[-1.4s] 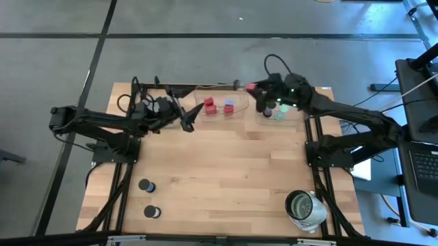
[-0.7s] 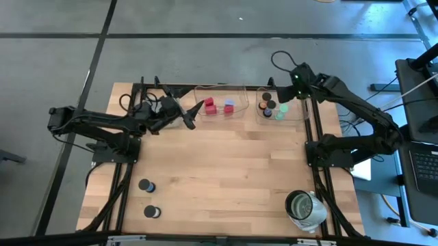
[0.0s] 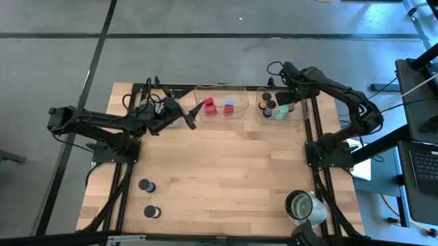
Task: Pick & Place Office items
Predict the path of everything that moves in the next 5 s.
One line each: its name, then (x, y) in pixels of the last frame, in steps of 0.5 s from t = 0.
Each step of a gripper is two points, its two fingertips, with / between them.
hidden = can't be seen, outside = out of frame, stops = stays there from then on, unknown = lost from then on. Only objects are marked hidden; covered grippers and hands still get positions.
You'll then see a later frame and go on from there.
blue sand timer: (147, 186) (147, 186) (147, 186) (147, 186) hidden hidden hidden hidden (163, 174) (182, 161) (201, 149)
robot's left gripper: (194, 88)/(204, 101) (193, 86)/(204, 99) (192, 89)/(202, 102) (191, 141)/(192, 153) (171, 170)/(172, 181) (146, 176)/(151, 189) (143, 178)/(149, 191) (143, 180)/(149, 189) (157, 167)/(162, 175) (191, 138)/(194, 147) (201, 139)/(203, 151)
robot's right gripper: (290, 101)/(299, 99) (285, 97)/(294, 95) (282, 93)/(292, 90) (268, 82)/(280, 77) (250, 101)/(260, 94) (247, 108)/(257, 100) (247, 108)/(257, 99) (247, 108)/(257, 99) (247, 105)/(257, 96) (231, 123)/(236, 109) (224, 141)/(226, 123)

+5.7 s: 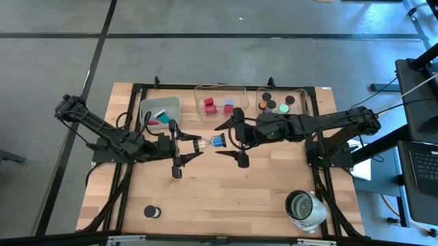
blue sand timer: (209, 143) (210, 146) (210, 146) (210, 146) (211, 144) (213, 133) (264, 105) hidden hidden (294, 113) hidden
robot's left gripper: (202, 138)/(203, 151) (202, 141)/(203, 154) (202, 141)/(203, 154) (202, 141)/(203, 154) (202, 140)/(203, 154) (194, 126)/(197, 145) (178, 107)/(189, 122) (179, 110)/(189, 125) stops
robot's right gripper: (216, 153)/(215, 131) (215, 156)/(213, 133) (215, 156)/(213, 133) (215, 153)/(213, 136) (215, 151)/(213, 138) (217, 140)/(217, 128) (259, 110)/(265, 103) (288, 109)/(296, 103) (295, 112)/(302, 107) (293, 114)/(301, 110) (289, 116)/(297, 112)

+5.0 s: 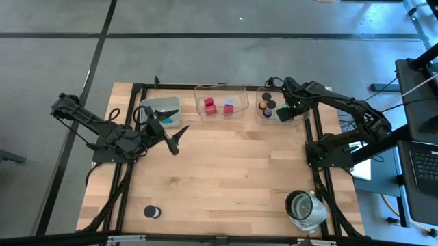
white sand timer: (153, 212) (153, 212) (153, 212) (153, 212) hidden (153, 212) (153, 212) (153, 212) (182, 191) (209, 163) (217, 156)
robot's left gripper: (179, 111)/(189, 125) (178, 109)/(188, 124) (189, 144)/(190, 160) (183, 185)/(181, 200) (174, 203)/(171, 219) (164, 208)/(157, 223) (155, 206)/(147, 220) (154, 208)/(149, 218) (179, 193)/(177, 205) (201, 156)/(205, 169) (209, 154)/(212, 167)
robot's right gripper: (289, 116)/(297, 112) (289, 113)/(300, 108) (284, 99)/(296, 94) (275, 111)/(285, 104) (264, 127)/(274, 120) (260, 134)/(270, 126) (260, 133)/(270, 126) (260, 133)/(270, 126) (253, 134)/(263, 126) (230, 155)/(232, 142) (230, 159)/(226, 147)

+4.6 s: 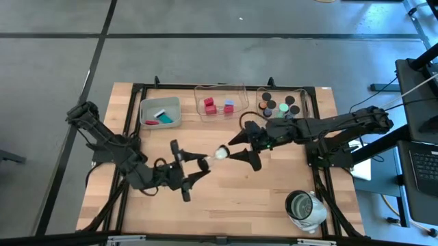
white sand timer: (214, 158) (218, 156) (223, 152) (226, 150) (225, 150) (232, 128) (242, 99) hidden hidden hidden hidden
robot's left gripper: (206, 156)/(209, 169) (208, 153)/(212, 166) (214, 151)/(217, 164) (216, 149)/(219, 162) (216, 149)/(219, 162) (212, 136)/(218, 153) (181, 99)/(197, 112) (182, 88)/(198, 99) (182, 81)/(197, 91) stops
robot's right gripper: (229, 156)/(229, 144) (232, 160)/(226, 148) (237, 153)/(227, 136) (237, 152)/(228, 136) (235, 149)/(229, 138) (232, 143)/(228, 132) (244, 103)/(249, 97) (281, 89)/(290, 86) (279, 93)/(288, 90) (277, 97)/(286, 94) (277, 98)/(286, 94)

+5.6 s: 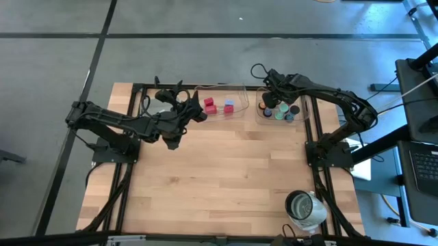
robot's left gripper: (182, 80)/(196, 90) (182, 80)/(196, 90) (182, 80)/(196, 90) (182, 80)/(196, 90) (182, 80)/(196, 90) (182, 80)/(196, 90) (181, 80)/(195, 90) (155, 69)/(173, 78) (157, 84)/(168, 97) (147, 87)/(157, 95) (143, 93)/(150, 98)
robot's right gripper: (277, 97)/(286, 94) (276, 98)/(285, 95) (275, 98)/(284, 95) (275, 100)/(284, 97) (274, 100)/(283, 97) (273, 100)/(285, 96) (271, 93)/(284, 85) (278, 92)/(290, 83) (273, 110)/(281, 100) (266, 121)/(272, 111) (265, 125)/(270, 115)

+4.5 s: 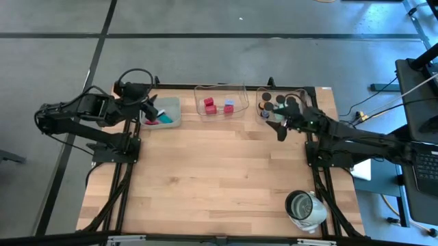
robot's left gripper: (147, 87)/(157, 95) (143, 93)/(150, 98) (159, 114)/(163, 118) (177, 125)/(179, 130) (178, 126)/(179, 131) (177, 126)/(179, 130) (177, 126)/(179, 130) (177, 126)/(179, 130) (175, 123)/(176, 128) (168, 118)/(169, 122) (169, 118)/(170, 123)
robot's right gripper: (266, 121)/(272, 111) (265, 125)/(270, 115) (265, 125)/(271, 116) (266, 124)/(272, 116) (266, 124)/(272, 116) (269, 119)/(277, 114) (265, 125)/(271, 119) (265, 122)/(269, 114) (265, 122)/(269, 114) (273, 116)/(276, 108) (287, 112)/(287, 103)

